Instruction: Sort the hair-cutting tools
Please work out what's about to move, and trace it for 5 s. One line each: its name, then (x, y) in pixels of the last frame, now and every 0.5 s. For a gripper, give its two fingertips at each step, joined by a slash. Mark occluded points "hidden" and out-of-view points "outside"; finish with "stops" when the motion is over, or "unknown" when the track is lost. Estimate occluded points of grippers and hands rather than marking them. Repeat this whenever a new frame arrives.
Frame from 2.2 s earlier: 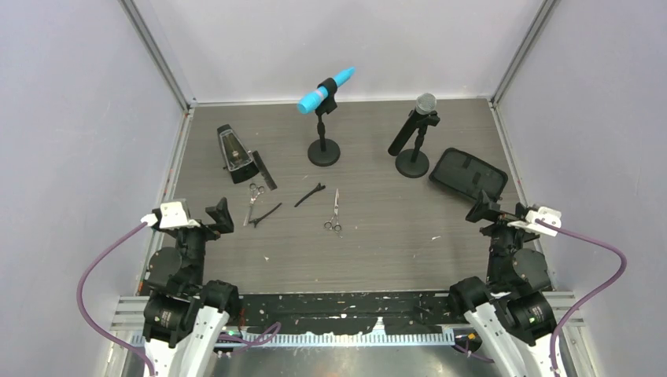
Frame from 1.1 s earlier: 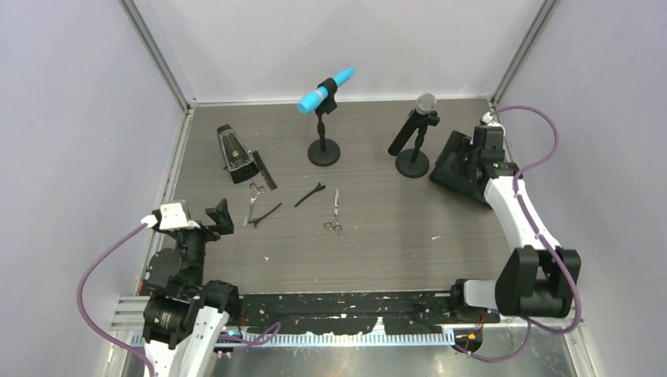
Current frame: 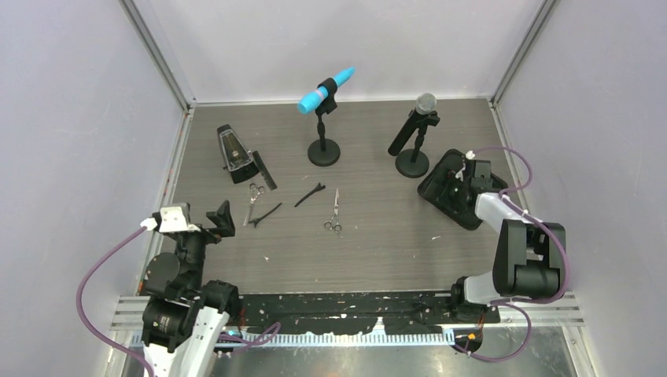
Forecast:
black zip tool case: (462, 190) (416, 212) (388, 232) (382, 238) stops
robot's left gripper: (189, 202)/(226, 198) (193, 200)/(230, 198) (204, 198)/(240, 197) (227, 197)/(260, 201) (248, 199)/(277, 199) (287, 195)/(316, 198) (317, 188)/(343, 193) (328, 201)/(341, 205) (331, 210)/(343, 213) (335, 212)/(337, 212) (315, 217)/(317, 218)
robot's right gripper: (419, 195)/(442, 208) (373, 234)/(396, 237) (344, 265)/(364, 256) (350, 236)/(374, 221) (379, 209)/(408, 200) (391, 205)/(421, 200) (396, 205)/(426, 200) (396, 208)/(426, 202) (396, 209)/(427, 203) (396, 209)/(426, 203) (387, 219)/(416, 211)

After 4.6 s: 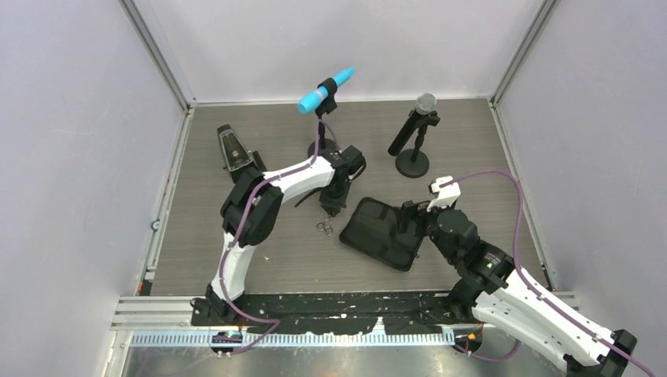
silver scissors: (331, 213) (323, 218) (321, 223) (331, 227) (340, 228) (345, 224) (353, 212) (359, 203) stops
robot's left gripper: (331, 213)/(333, 214) (313, 216)/(315, 217) (325, 217)/(327, 218) (335, 225)/(337, 226) (344, 225)/(346, 226) (346, 221)/(348, 223) (317, 186)/(345, 201) (319, 198)/(339, 202) (337, 194)/(345, 192) (346, 188)/(346, 188) (350, 193)/(351, 192)
robot's right gripper: (393, 211)/(424, 205) (381, 221)/(409, 213) (360, 217)/(384, 211) (354, 206)/(373, 205) (348, 203)/(363, 203) (352, 203)/(353, 203) (365, 194)/(366, 194) (377, 183)/(377, 183) (382, 181)/(382, 181) stops

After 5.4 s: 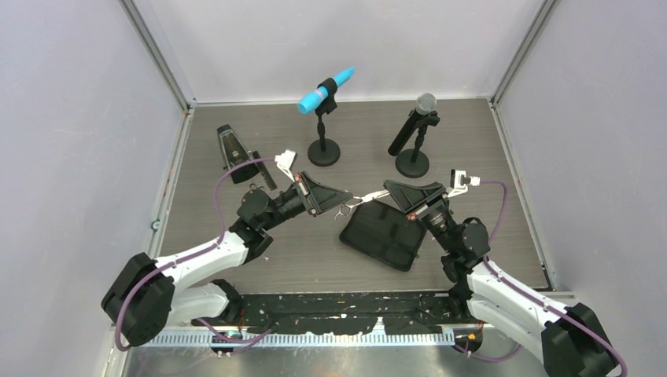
black zip tool case: (382, 233) (382, 233) (382, 234) (379, 238) (369, 249) stops
silver scissors: (362, 200) (337, 197) (300, 202) (291, 209) (291, 213) (295, 214) (316, 216) (323, 220) (327, 225) (327, 229) (326, 232)
robot's left gripper: (350, 193)/(350, 193) (324, 190)/(325, 190) (286, 199)/(287, 198) (279, 205)/(280, 204) (280, 206)/(281, 206) (283, 208)/(284, 208) (307, 208)/(308, 208) (316, 211)/(316, 211) (316, 218)/(317, 218) (313, 225)/(314, 225) (313, 225)/(314, 224)
robot's right gripper: (386, 182)/(386, 182) (377, 188)/(385, 187) (365, 210)/(384, 209) (334, 247)/(349, 237) (329, 279)/(336, 263) (367, 216)/(385, 207) (395, 226)/(409, 225) (397, 227)/(399, 227) stops

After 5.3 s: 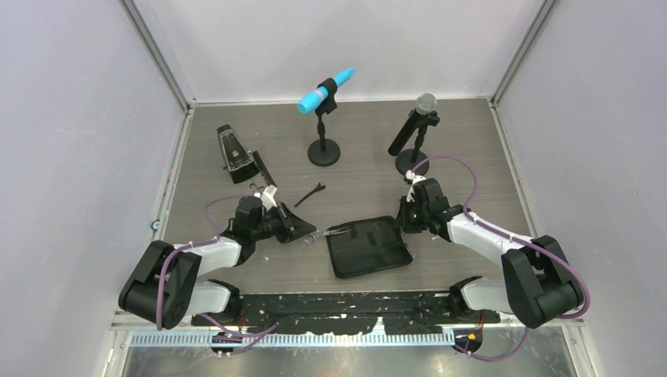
robot's left gripper: (314, 228)/(314, 228) (311, 230)/(311, 229) (320, 231)/(320, 230) (324, 230)/(324, 229) (320, 236)/(331, 221) (293, 237)/(316, 225) (296, 248)/(313, 244) (305, 240)/(313, 237) (304, 239)/(310, 238) stops

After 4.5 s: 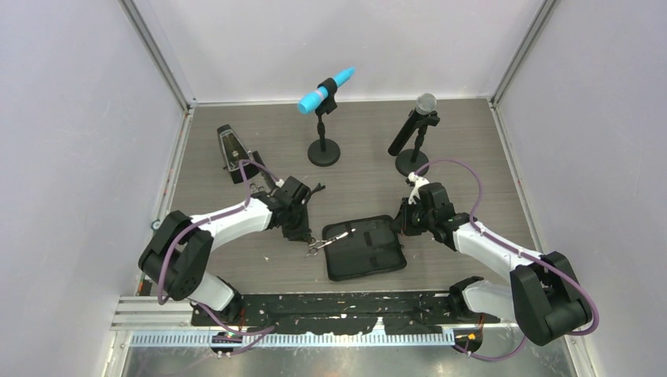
silver scissors: (330, 241) (330, 241) (332, 240) (332, 238) (332, 238) (332, 238) (333, 237) (335, 235) (340, 233) (343, 231) (345, 231)
robot's left gripper: (307, 239)/(310, 238) (305, 242)/(310, 242) (310, 240)/(310, 240) (316, 228)/(317, 228) (306, 234)/(312, 234) (306, 237)/(313, 237) (310, 236)/(315, 236) (314, 231)/(316, 231) (317, 230)/(319, 230) (322, 227)/(324, 227) (323, 228)/(325, 228)

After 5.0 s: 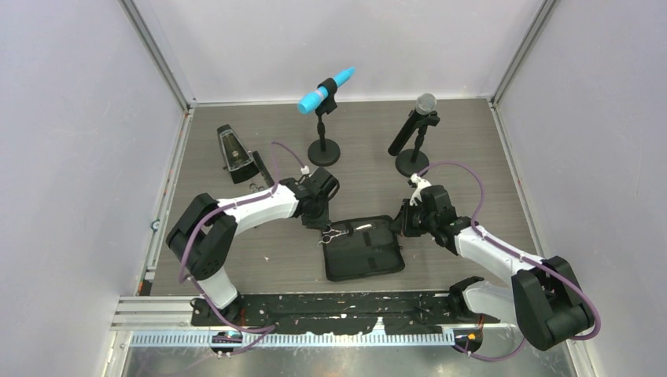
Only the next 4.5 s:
robot's right gripper: (390, 228)/(391, 228) (389, 233)/(390, 233) (382, 226)/(397, 226) (359, 215)/(379, 211) (348, 221)/(359, 219) (347, 230)/(355, 228) (346, 231)/(354, 230) (349, 229)/(351, 229) (343, 228)/(344, 228) (339, 234)/(340, 234)

